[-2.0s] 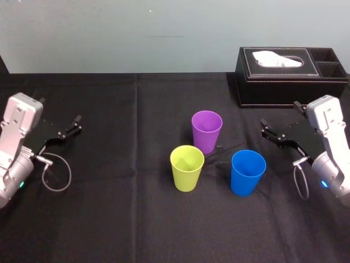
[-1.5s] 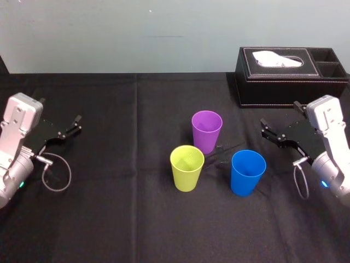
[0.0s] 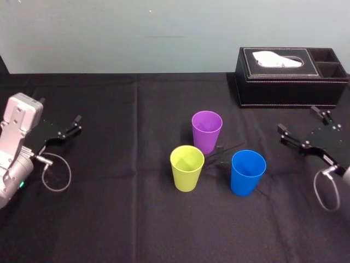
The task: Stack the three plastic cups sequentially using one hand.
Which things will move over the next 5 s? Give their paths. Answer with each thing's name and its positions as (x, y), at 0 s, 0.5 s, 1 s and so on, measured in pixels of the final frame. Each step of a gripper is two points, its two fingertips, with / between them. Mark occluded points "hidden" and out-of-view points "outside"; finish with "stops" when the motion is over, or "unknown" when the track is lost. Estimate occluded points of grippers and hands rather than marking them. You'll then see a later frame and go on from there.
blue plastic cup: (247, 173) (247, 173) (247, 173) (247, 173) (247, 173) (247, 173) (247, 172) (248, 171) (248, 171) (251, 162) (247, 143)
robot's right gripper: (280, 125)/(310, 110) (284, 143)/(313, 124) (273, 172)/(299, 148) (258, 191)/(282, 166) (246, 189)/(268, 164) (238, 180)/(260, 156) (232, 178)/(254, 155) (235, 175)/(252, 157) (236, 174)/(252, 157) (237, 170)/(254, 152) (240, 142)/(258, 124)

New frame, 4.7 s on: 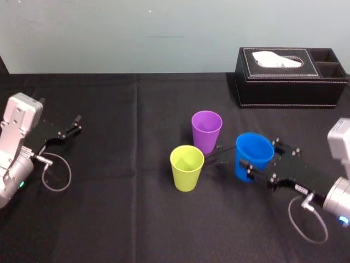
blue plastic cup: (253, 156) (242, 134) (232, 112) (219, 102) (211, 102) (209, 104) (209, 106) (208, 108) (207, 127) stops
robot's right gripper: (240, 159)/(258, 141) (236, 130)/(254, 111) (219, 112)/(237, 95) (205, 105)/(222, 88) (197, 104)/(214, 88) (198, 106)/(215, 90) (198, 110)/(214, 95) (197, 111)/(214, 95) (195, 114)/(217, 93) (195, 114)/(217, 93) (205, 121)/(226, 98)

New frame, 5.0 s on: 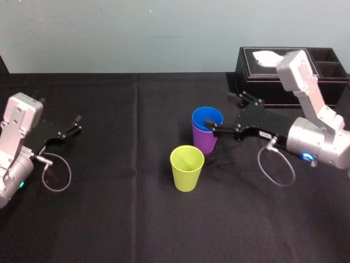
lime green plastic cup: (186, 168) (186, 168) (186, 168) (186, 168) (186, 168) (186, 168) (186, 168) (186, 168) (186, 168) (188, 163) (193, 146)
robot's right gripper: (205, 121)/(226, 98) (218, 150)/(235, 124) (210, 173)/(225, 145) (199, 183)/(213, 155) (189, 186)/(202, 158) (177, 183)/(190, 155) (176, 182)/(189, 154) (177, 178)/(187, 157) (177, 178)/(187, 157) (177, 177)/(187, 157) (183, 158)/(193, 137)

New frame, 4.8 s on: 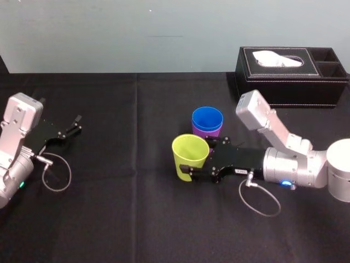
lime green plastic cup: (190, 157) (197, 131) (205, 107) (211, 96) (211, 96) (209, 98) (208, 102) (209, 107) (208, 113) (208, 118) (207, 123)
robot's right gripper: (180, 167)/(190, 146) (186, 141)/(198, 121) (193, 116)/(206, 96) (201, 103)/(214, 86) (200, 103)/(214, 86) (199, 105)/(212, 89) (198, 110)/(211, 94) (199, 114)/(212, 98) (199, 114)/(212, 98) (197, 116)/(214, 95) (197, 117)/(215, 94)

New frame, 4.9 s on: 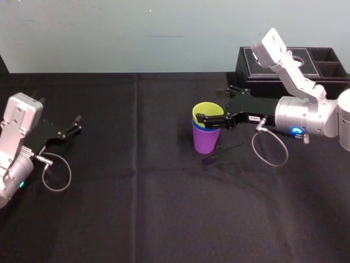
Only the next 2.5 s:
robot's right gripper: (197, 117)/(215, 94) (197, 117)/(216, 95) (230, 96)/(253, 77) (255, 90)/(282, 75) (260, 100)/(288, 85) (260, 99)/(287, 84)

